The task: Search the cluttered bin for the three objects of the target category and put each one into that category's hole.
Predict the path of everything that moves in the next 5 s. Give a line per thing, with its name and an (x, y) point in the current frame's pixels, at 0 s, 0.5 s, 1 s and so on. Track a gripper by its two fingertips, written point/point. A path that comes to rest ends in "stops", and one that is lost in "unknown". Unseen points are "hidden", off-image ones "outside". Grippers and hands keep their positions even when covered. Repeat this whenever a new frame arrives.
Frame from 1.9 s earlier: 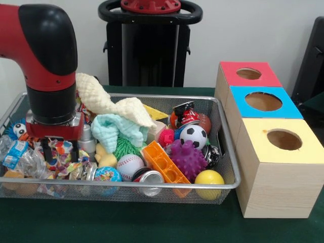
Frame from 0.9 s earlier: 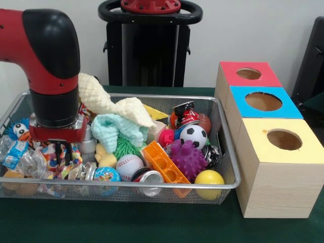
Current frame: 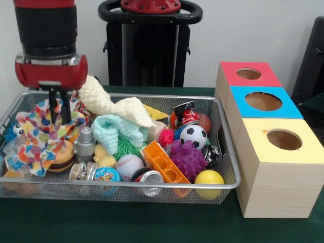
colorful polka-dot cloth: (49, 136) (120, 114) (177, 107) (191, 109) (203, 103) (224, 95) (236, 92) (250, 94) (265, 100) (273, 112) (266, 125)
crushed plastic bottle with blue label: (19, 157) (50, 163) (56, 164) stops
gripper: (60, 126)/(60, 126) (131, 98)/(131, 98) (209, 87)/(209, 87) (215, 91)/(215, 91) (225, 87)/(225, 87) (244, 79)/(244, 79) (258, 77)/(258, 77) (273, 80)/(273, 80) (295, 96)/(295, 96) (299, 119)/(299, 119) (270, 140)/(270, 140)

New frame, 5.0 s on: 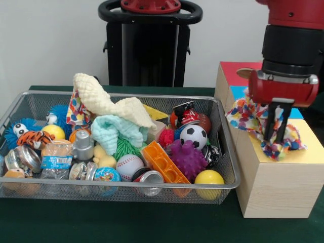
colorful polka-dot cloth: (266, 125) (264, 128) (263, 130) (263, 128) (258, 118) (260, 115) (264, 112) (269, 115) (276, 121) (279, 125) (279, 125)
gripper: (270, 140)/(270, 140) (259, 151)/(259, 151) (259, 152)/(259, 152) (259, 148)/(259, 148) (253, 136)/(253, 136) (257, 134)/(257, 134) (270, 133)/(270, 133) (274, 145)/(274, 145) (276, 165)/(276, 165) (280, 168)/(280, 168) (281, 168)/(278, 168)

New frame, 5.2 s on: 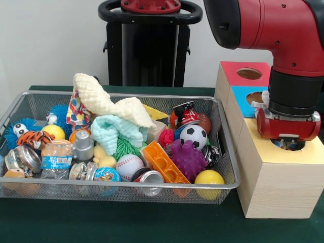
colorful polka-dot cloth: (279, 126) (279, 126) (280, 123) (280, 119) (279, 124) (281, 123) (281, 121) (281, 121) (281, 121) (282, 118) (282, 118)
gripper: (286, 169)/(270, 168) (286, 169)/(270, 168) (285, 168)/(269, 167) (285, 161)/(269, 160) (287, 156)/(269, 155) (289, 146)/(271, 145) (290, 139)/(272, 137) (290, 139)/(272, 137) (290, 138)/(272, 137) (291, 135)/(272, 134) (290, 134)/(272, 133)

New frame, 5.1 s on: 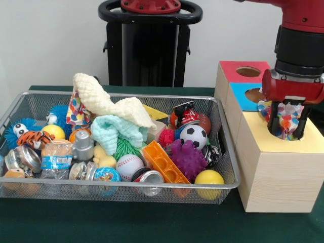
colorful polka-dot cloth: (282, 117) (283, 117) (290, 112) (297, 92) (294, 110) (290, 131) stops
gripper: (290, 134)/(272, 132) (290, 132)/(272, 130) (292, 102)/(292, 102) (307, 77)/(307, 77) (320, 77)/(296, 76) (320, 77)/(295, 76) (316, 83)/(291, 82) (296, 95)/(271, 93) (282, 95)/(279, 94) (282, 93)/(282, 93) (275, 103)/(275, 103)

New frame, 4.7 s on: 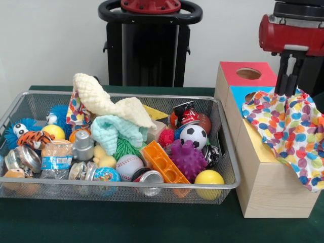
colorful polka-dot cloth: (290, 131) (290, 131) (290, 131) (290, 131) (290, 131) (290, 131) (290, 132) (290, 133) (289, 137) (289, 141) (288, 141)
gripper: (281, 93)/(281, 93) (273, 106)/(273, 106) (268, 116)/(268, 116) (270, 116)/(270, 116) (274, 114)/(274, 114) (288, 113)/(288, 113) (287, 122)/(287, 122) (277, 139)/(277, 139) (276, 142)/(276, 142) (273, 150)/(273, 150) (267, 171)/(267, 171)

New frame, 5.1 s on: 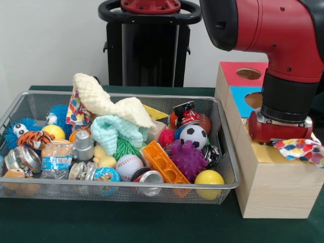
colorful polka-dot cloth: (287, 141) (287, 141) (286, 137) (284, 133) stops
gripper: (267, 172)/(267, 172) (268, 172)/(268, 172) (271, 149)/(271, 149) (285, 115)/(285, 115) (279, 111)/(279, 111) (277, 130)/(277, 130) (296, 135)/(291, 135) (320, 135)/(292, 133) (315, 145)/(287, 143) (301, 155)/(275, 153) (298, 159)/(272, 156)

